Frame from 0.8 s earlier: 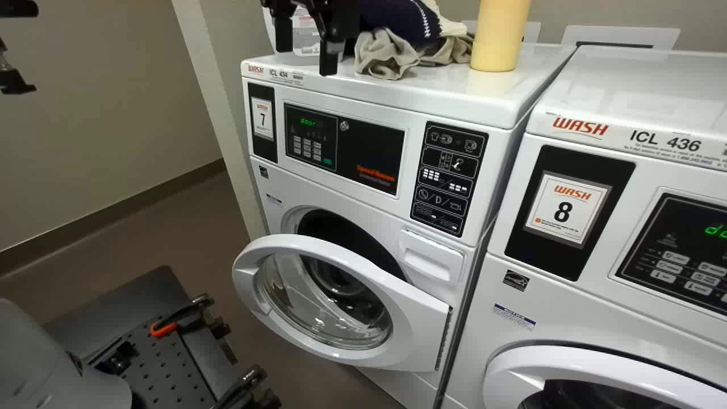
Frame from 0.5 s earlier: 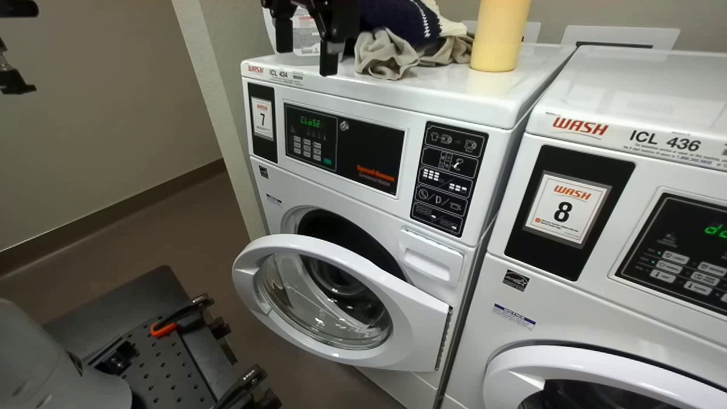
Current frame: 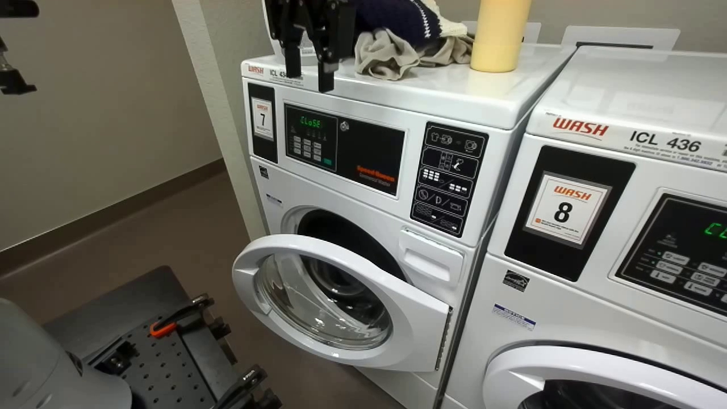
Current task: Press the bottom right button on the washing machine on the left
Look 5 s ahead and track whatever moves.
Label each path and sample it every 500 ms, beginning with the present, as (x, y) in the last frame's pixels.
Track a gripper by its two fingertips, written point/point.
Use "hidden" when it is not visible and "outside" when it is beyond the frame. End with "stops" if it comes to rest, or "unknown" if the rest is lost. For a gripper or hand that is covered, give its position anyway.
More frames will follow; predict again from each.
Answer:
gripper: (328, 90)/(297, 77) (318, 115)/(311, 112) (310, 141)/(309, 140) (305, 150)/(304, 150) (289, 154)/(289, 154) (286, 160)/(286, 160) (291, 163)/(290, 164) (301, 159)/(301, 159) (295, 153)/(295, 154) (284, 153)/(284, 153) (281, 155)/(281, 155)

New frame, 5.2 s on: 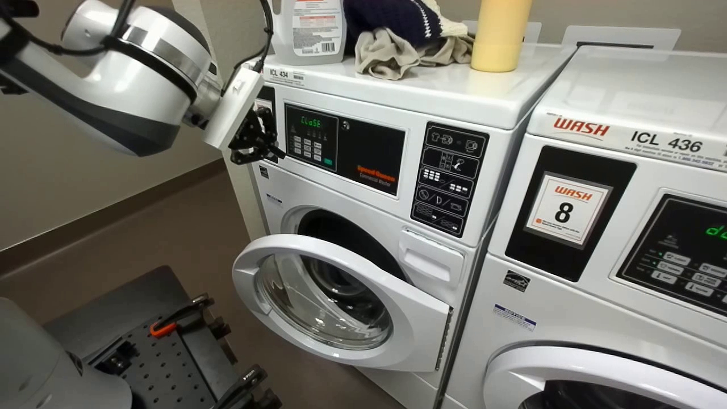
gripper: (281, 155)/(281, 156) (281, 156)/(281, 156) (283, 154)/(283, 155) (292, 154)/(292, 154) (302, 161)/(302, 161) (311, 164)/(311, 164) (313, 162)/(313, 163) (313, 163)/(313, 163) (313, 163)/(313, 164) (313, 163)/(313, 163) (299, 152)/(299, 152)

